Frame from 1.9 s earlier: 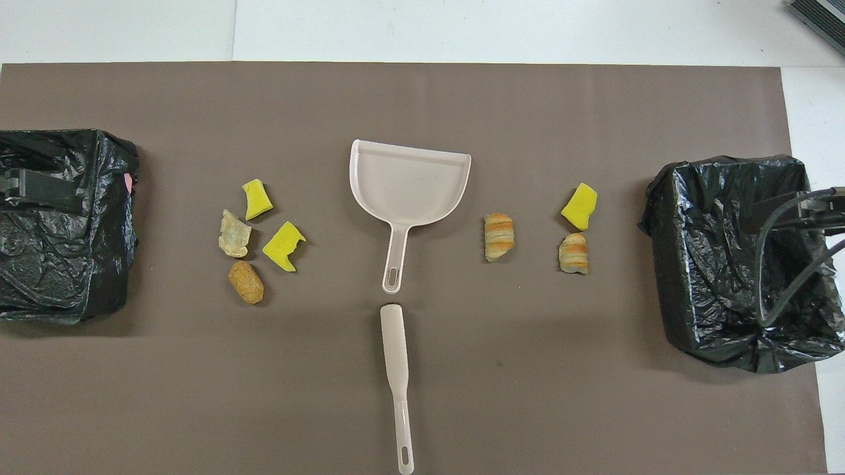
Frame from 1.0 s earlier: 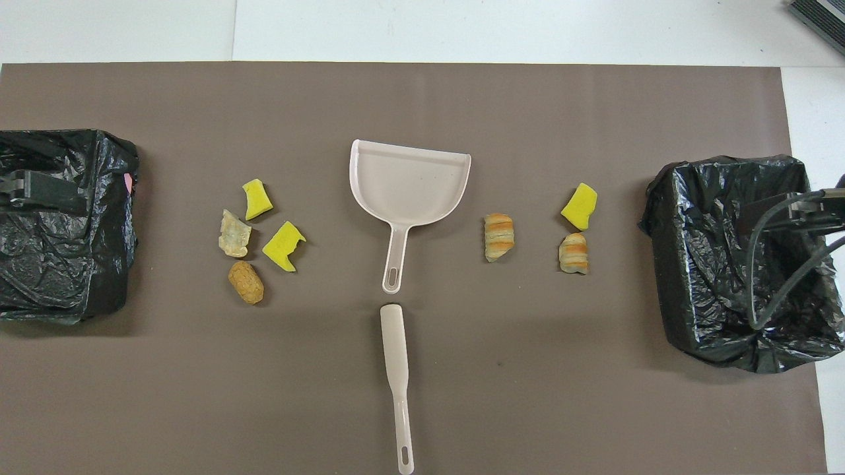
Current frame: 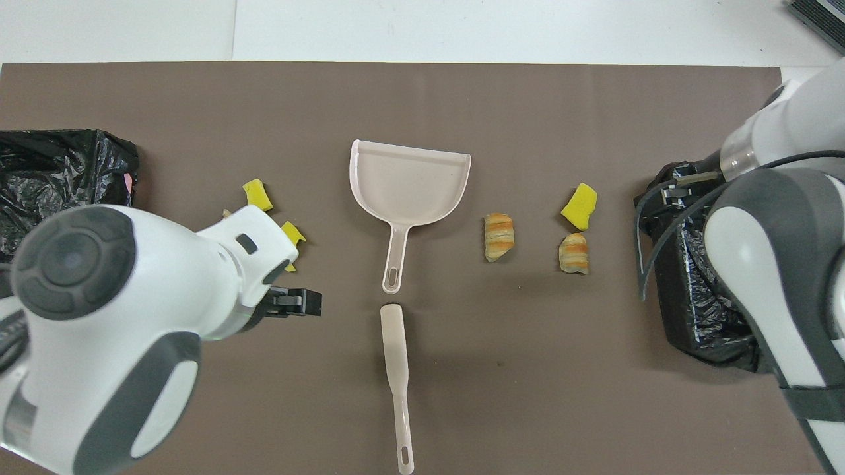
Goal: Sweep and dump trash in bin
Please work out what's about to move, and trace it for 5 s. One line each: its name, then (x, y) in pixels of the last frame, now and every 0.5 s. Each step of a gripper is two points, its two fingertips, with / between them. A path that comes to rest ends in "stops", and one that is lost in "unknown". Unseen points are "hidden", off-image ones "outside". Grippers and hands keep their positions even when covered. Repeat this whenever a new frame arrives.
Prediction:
beige hand brush: (397, 383) (397, 383) (397, 383) (397, 383) (390, 380) (330, 358) (205, 285) (161, 234) (183, 240) (211, 259) (195, 248)
small yellow sponge piece: (256, 199) (256, 199) (256, 199) (256, 199) (256, 199) (256, 199) (256, 199) (256, 199) (256, 199) (266, 201) (274, 203)
ragged pastry scrap: (234, 235) (234, 235) (234, 235) (234, 235) (234, 235) (234, 235) (234, 235) (234, 235) (235, 236) (252, 249) (262, 256)
golden brown nugget: hidden (246, 281) (246, 281) (246, 281) (246, 281) (246, 281) (246, 281) (246, 281) (246, 281) (250, 295) (253, 301)
robot's left gripper: (304, 305)/(240, 304) (384, 363)/(328, 360) (425, 408)/(374, 405) (431, 425)/(379, 423) (411, 422)/(392, 422) (368, 407)/(353, 406) (185, 337)/(167, 335) (143, 267)/(127, 264) (166, 274)/(152, 270) (201, 300)/(188, 294) (187, 291)/(173, 289)
robot's right gripper: (704, 207)/(642, 215) (628, 198)/(572, 204) (627, 199)/(571, 205) (628, 202)/(573, 208) (628, 204)/(573, 209) (625, 205)/(570, 210) (548, 216)/(493, 214) (455, 248)/(402, 244) (422, 263)/(383, 260) (413, 260)/(397, 260) (440, 255)/(424, 261)

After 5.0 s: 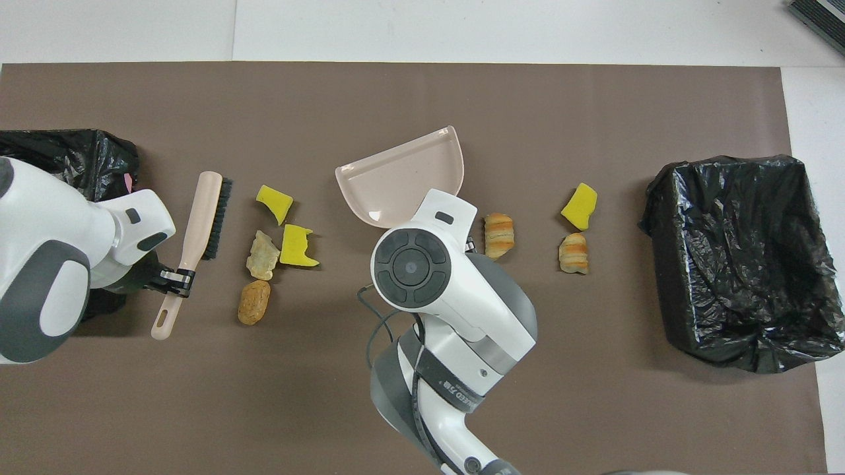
beige dustpan: (408, 183) (396, 240) (414, 264) (395, 263) (375, 259) (387, 259) (408, 288) (410, 301) (398, 296) (397, 293) (398, 308)
beige hand brush: (194, 248) (190, 270) (233, 302) (304, 311) (332, 311) (252, 245) (234, 228) (253, 251) (293, 302) (279, 340) (261, 368)
small yellow sponge piece: (275, 203) (275, 203) (275, 203) (275, 203) (275, 203) (275, 203) (275, 203) (304, 230) (349, 289) (368, 333) (374, 350)
notched yellow sponge piece: (297, 245) (297, 245) (297, 245) (334, 228) (361, 227) (371, 226) (394, 255) (398, 267) (398, 272) (415, 281) (415, 293)
ragged pastry scrap: (263, 256) (263, 256) (263, 256) (331, 261) (383, 277) (398, 276) (420, 306) (421, 319) (410, 315) (411, 313) (414, 326)
golden brown nugget: (253, 301) (253, 301) (261, 303) (323, 319) hidden (321, 338) stops
robot's left gripper: (185, 290)/(171, 288) (197, 306)/(182, 309) (238, 337)/(224, 338) (307, 347)/(293, 346) (339, 345)/(325, 346) (251, 289)/(236, 288) (212, 257)/(199, 253) (238, 282)/(225, 277) (289, 345)/(277, 338) (258, 378)/(242, 374) (261, 408)/(245, 413)
robot's right gripper: (442, 255)/(426, 261) (472, 261)/(464, 277) (489, 245)/(490, 263) (469, 242)/(470, 258) (451, 242)/(452, 259) (462, 239)/(464, 255) (498, 268)/(499, 285) (497, 288)/(497, 305) (478, 288)/(478, 305) (481, 273)/(482, 290) (481, 286)/(484, 303)

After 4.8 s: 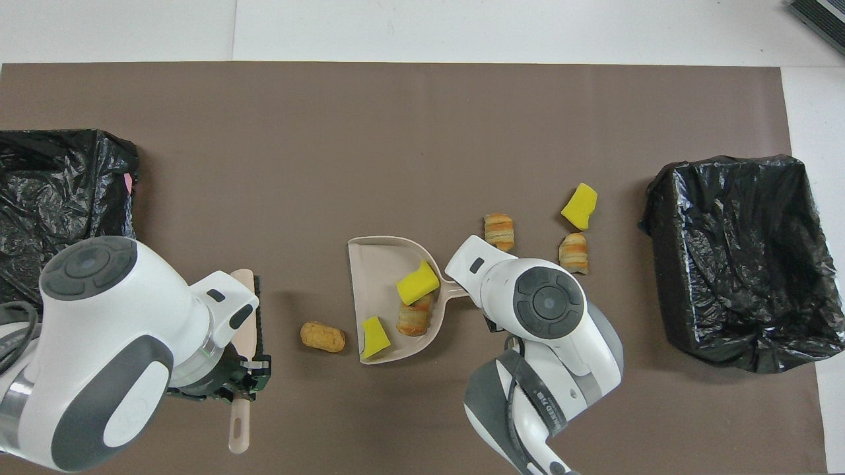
beige dustpan: (400, 297) (396, 326) (391, 313) (389, 295) (407, 271) (475, 250) (584, 229) (695, 234) (800, 252) (824, 256) (840, 258)
beige hand brush: (243, 355) (288, 388) (320, 359) (310, 317) (246, 260) (214, 227) (251, 250) (331, 310) (394, 362) (409, 367) (417, 369)
small yellow sponge piece: (374, 338) (374, 368) (373, 356) (372, 337) (389, 316) (450, 297) (549, 278) (656, 282) (758, 299) (736, 299) (719, 301)
notched yellow sponge piece: (417, 282) (412, 310) (408, 299) (407, 281) (427, 258) (495, 237) (603, 218) (713, 223) (816, 240) (771, 232) (730, 219)
ragged pastry scrap: (415, 315) (413, 342) (408, 331) (406, 314) (425, 292) (489, 275) (591, 259) (698, 264) (801, 280) (755, 272) (719, 270)
golden brown nugget: (323, 336) (323, 336) (349, 316) (364, 292) (382, 269) (444, 247) (545, 226) (652, 230) (755, 250) (722, 249) (700, 248)
robot's left gripper: (250, 391)/(233, 394) (299, 419)/(283, 424) (348, 407)/(334, 409) (325, 364)/(310, 366) (243, 295)/(227, 296) (209, 270)/(193, 270) (243, 285)/(227, 284) (337, 357)/(321, 355) (402, 401)/(387, 401) (424, 400)/(410, 401) (431, 406)/(417, 407)
robot's right gripper: (481, 275)/(483, 292) (475, 297)/(479, 314) (473, 294)/(476, 310) (473, 280)/(474, 296) (491, 254)/(492, 272) (566, 238)/(567, 257) (693, 219)/(692, 239) (814, 227)/(813, 248) outside outside outside

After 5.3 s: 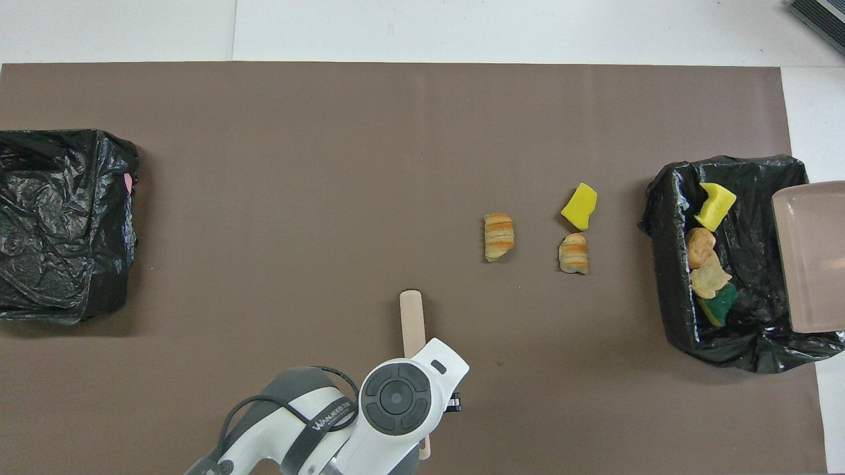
beige dustpan: (844, 256) (791, 248) (717, 217) (625, 176) (529, 155) (444, 163) (406, 164) stops
robot's left gripper: (431, 405)/(413, 407) (437, 376)/(385, 384) (350, 285)/(298, 296) (223, 238)/(168, 246) (127, 225)/(63, 226) (89, 229)/(15, 228) (93, 231)/(20, 230) (87, 223)/(13, 223) (86, 220)/(12, 220) (96, 217)/(22, 215) (95, 205)/(21, 204)
robot's right gripper: outside outside outside (722, 219)/(708, 235) (571, 220)/(553, 227) (467, 242)/(450, 245) (412, 228)/(392, 228) (429, 227)/(377, 228) (439, 317)/(385, 318) (452, 384)/(400, 386) (441, 406)/(401, 407)

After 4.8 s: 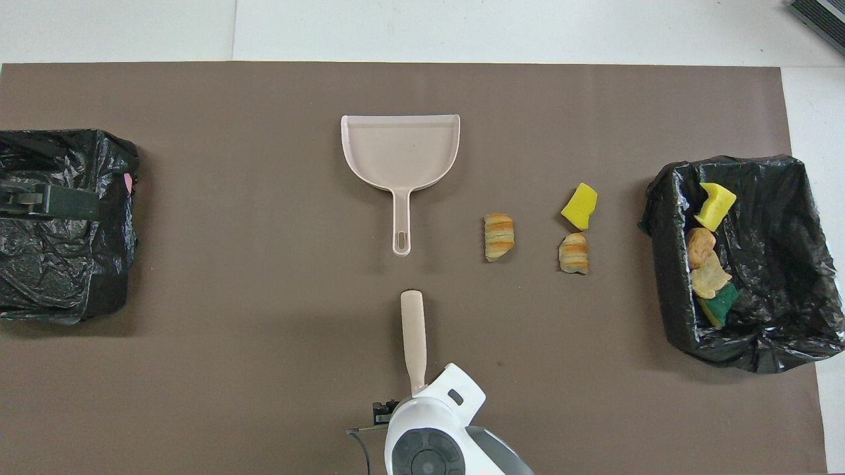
beige dustpan: (401, 161) (401, 161) (401, 161) (401, 161) (401, 161) (401, 161) (401, 161) (402, 158) (371, 164) (335, 197) (331, 233)
beige hand brush: (416, 369) (417, 369) (417, 368) (466, 352) (538, 346) (583, 336) (602, 328) (601, 317) (602, 308) (602, 301) (596, 286)
robot's left gripper: (99, 210)/(24, 209) (97, 190)/(23, 189) (141, 126)/(74, 131) (236, 133)/(177, 133) (352, 139)/(301, 140) (414, 186)/(364, 184) (430, 226)/(383, 224) (406, 230)/(390, 227) (322, 215)/(306, 205) (253, 249)/(244, 234) (248, 276)/(242, 260)
robot's right gripper: (445, 403)/(396, 405) (441, 406)/(406, 407) (427, 403)/(413, 403) (467, 394)/(451, 393) (544, 386)/(528, 385) (603, 363)/(586, 362) (612, 361)/(596, 361) (615, 348)/(598, 348) (613, 338)/(597, 339) (616, 339)/(600, 339) (607, 326)/(591, 327)

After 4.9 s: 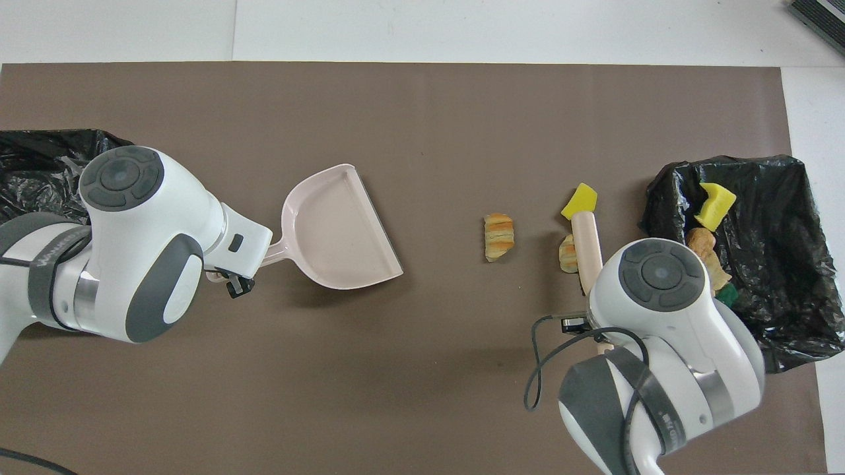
beige dustpan: (330, 232) (335, 240) (351, 257) (356, 260) (355, 259) (355, 259) (355, 259) (354, 259) (345, 239) (254, 217) (149, 205)
beige hand brush: (595, 286) (598, 282) (594, 275) (601, 257) (632, 242) (544, 239) (449, 270) (388, 273) (414, 284) (413, 334) (408, 373)
longer striped croissant piece: (498, 236) (498, 236) (498, 236) (498, 236) (498, 236) (498, 236) (392, 254) (360, 268) (358, 244) (269, 223) (164, 212)
shorter striped croissant piece: (573, 253) (573, 253) (573, 253) (573, 236) (573, 236) (529, 237) (426, 265) (397, 272) (389, 244) (304, 218) (203, 206)
chunky yellow sponge piece: (580, 206) (580, 206) (580, 202) (578, 190) (578, 190) (521, 191) (417, 221) (368, 226) (355, 199) (263, 174) (157, 160)
robot's left gripper: (248, 274)/(242, 258) (254, 278)/(249, 261) (271, 291)/(266, 274) (277, 294)/(273, 277) (277, 294)/(271, 278) (276, 295)/(271, 279) (276, 296)/(271, 280) (275, 297)/(270, 281) (284, 288)/(276, 273) (222, 273)/(212, 259) (58, 275)/(49, 259)
robot's right gripper: (608, 328)/(592, 328) (612, 324)/(596, 325) (605, 316)/(590, 317) (609, 301)/(594, 301) (640, 282)/(625, 283) (556, 279)/(542, 281) (465, 310)/(452, 313) (399, 317)/(386, 319) (431, 327)/(416, 327) (462, 366)/(447, 366) (412, 418)/(397, 419)

